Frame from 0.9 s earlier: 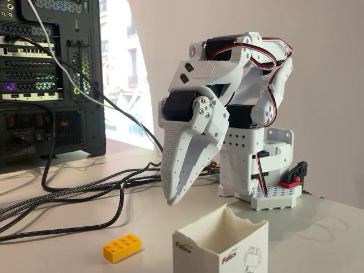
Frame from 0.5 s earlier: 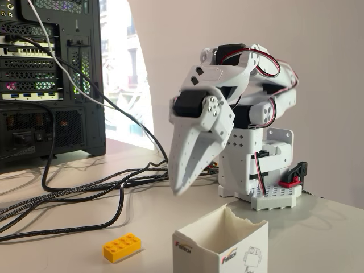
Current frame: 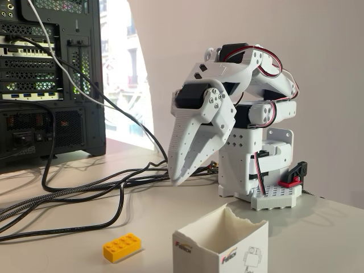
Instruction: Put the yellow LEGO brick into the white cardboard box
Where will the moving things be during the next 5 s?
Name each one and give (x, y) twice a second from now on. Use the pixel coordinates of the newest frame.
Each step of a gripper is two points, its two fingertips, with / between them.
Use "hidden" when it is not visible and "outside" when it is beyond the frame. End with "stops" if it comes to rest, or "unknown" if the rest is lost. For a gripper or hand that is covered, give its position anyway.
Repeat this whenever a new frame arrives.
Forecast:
yellow LEGO brick: (122, 248) (122, 248) (122, 248) (122, 248) (122, 248) (135, 242) (136, 242) (136, 242) (136, 242) (136, 242) (138, 237)
gripper: (173, 180)/(173, 180) (158, 172)/(158, 172) (141, 202)/(105, 190) (144, 231)/(93, 211) (149, 262)/(106, 242) (142, 266)/(131, 262) (145, 255)/(107, 245) (170, 209)/(103, 205) (157, 229)/(107, 232) (149, 238)/(100, 247) (143, 245)/(122, 251)

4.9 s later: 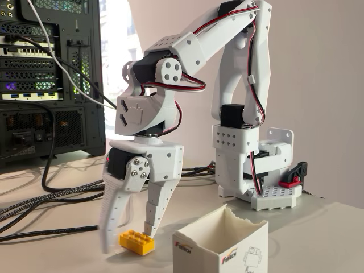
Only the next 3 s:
yellow LEGO brick: (136, 242) (142, 218) (146, 199) hidden hidden hidden hidden
gripper: (144, 245)/(107, 255) (141, 243)/(128, 247) (163, 201)/(149, 202) (224, 202)/(212, 203) (218, 202)/(186, 206) (170, 205)/(170, 205) (159, 212)/(159, 212)

